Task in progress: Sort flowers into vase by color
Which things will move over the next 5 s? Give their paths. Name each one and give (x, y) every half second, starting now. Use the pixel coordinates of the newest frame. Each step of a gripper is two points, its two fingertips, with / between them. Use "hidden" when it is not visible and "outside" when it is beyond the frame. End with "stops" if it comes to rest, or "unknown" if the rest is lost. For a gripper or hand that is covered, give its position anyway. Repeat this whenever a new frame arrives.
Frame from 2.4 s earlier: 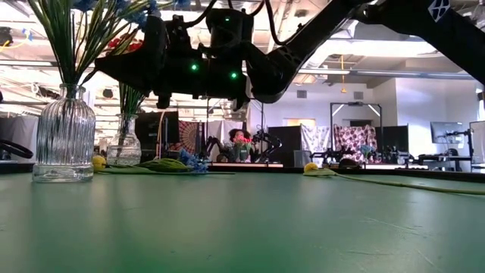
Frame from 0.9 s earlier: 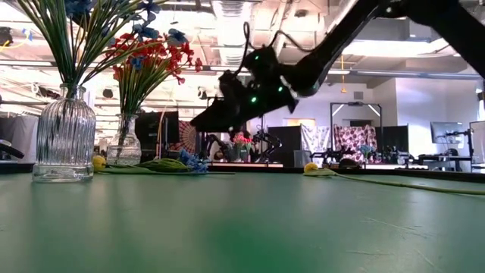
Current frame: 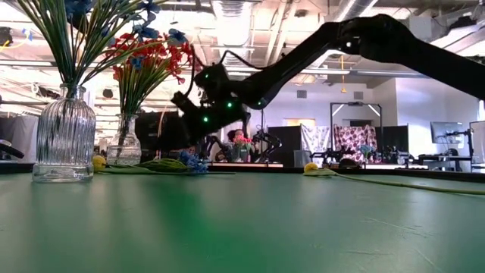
blue flower bunch: (175, 164) (175, 164) (179, 165) (207, 164) (233, 163) (239, 167) (239, 167) (239, 167) (244, 167) (253, 167) (262, 167)
robot's right gripper: (148, 144)/(157, 146) (160, 157)/(168, 155) (170, 162)/(171, 162) (199, 164)/(199, 164) (244, 140)/(244, 140) (263, 98)/(263, 98) (210, 128)/(213, 127) (210, 156)/(213, 153) (228, 164)/(231, 159) (248, 163)/(248, 163) (278, 120)/(278, 120)

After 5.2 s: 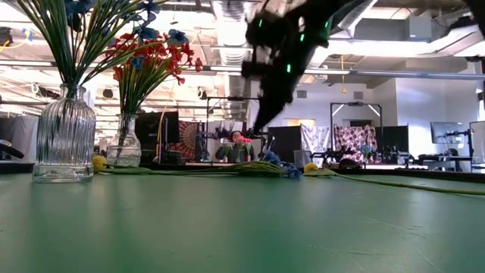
blue flower bunch: (266, 168) (271, 167) (282, 165) (314, 162) (345, 170) (351, 171) (351, 171) (340, 165) (296, 98) (232, 10) (172, 8)
robot's left gripper: (80, 33)/(80, 28) (81, 33)/(81, 28) (81, 33)/(81, 28) (81, 33)/(81, 28) (85, 32)/(85, 27) (85, 31)/(84, 26) (85, 28)/(82, 21) (69, 41)/(65, 32) (75, 68)/(72, 61) stops
robot's right gripper: (253, 132)/(254, 132) (259, 182)/(262, 174) (289, 156)/(289, 156) (376, 136)/(375, 136) (382, 118)/(373, 116) (372, 110)/(385, 120) (365, 169)/(384, 170) (367, 195)/(379, 192) (343, 145)/(344, 145) outside outside

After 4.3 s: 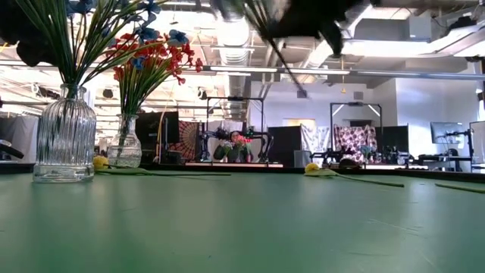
blue flower bunch: (256, 11) (196, 9) (135, 6) (86, 5) (82, 11) (84, 17) (86, 22) (89, 27) (97, 27) (109, 30) (119, 33)
ribbed glass vase: (65, 137) (65, 137) (65, 137) (65, 137) (65, 137) (71, 138) (78, 138) (84, 138) (91, 139) (99, 139) (103, 140)
robot's right gripper: (265, 48)/(266, 49) outside outside outside outside (78, 28)/(79, 28) (83, 58)/(84, 59) (79, 63)/(85, 66) (75, 71)/(89, 77) (114, 68)/(128, 78) (144, 99)/(155, 106)

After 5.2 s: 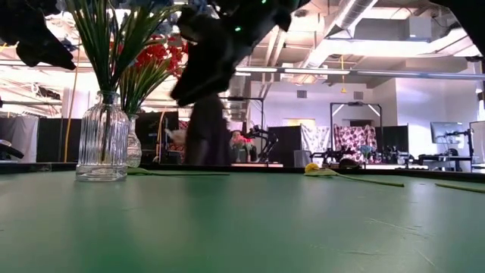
yellow tulip: (339, 175) (339, 175) (339, 175) (339, 175) (327, 140) (316, 90) hidden hidden hidden hidden hidden
robot's left gripper: (74, 69)/(71, 61) (74, 69)/(71, 61) (74, 69)/(71, 61) (74, 69)/(71, 61) (74, 69)/(71, 61) (74, 69)/(71, 61) (74, 69)/(71, 61) (74, 68)/(71, 61) (46, 40)/(25, 23) (46, 50)/(28, 34) (49, 53)/(32, 38)
robot's right gripper: (169, 97)/(177, 105) (267, 108)/(268, 115) (324, 164)/(339, 164) (333, 186)/(344, 184) (336, 159)/(336, 159) (300, 55)/(300, 55) outside outside outside outside outside

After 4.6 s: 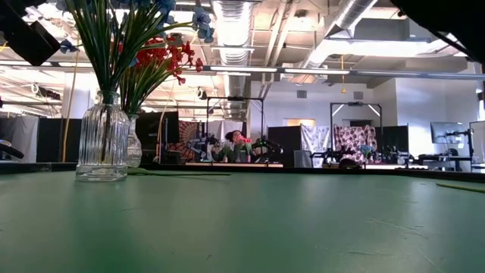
robot's left gripper: (47, 51)/(29, 35) (50, 54)/(33, 39) (53, 57)/(39, 44) (51, 54)/(35, 40) outside outside outside outside outside outside outside

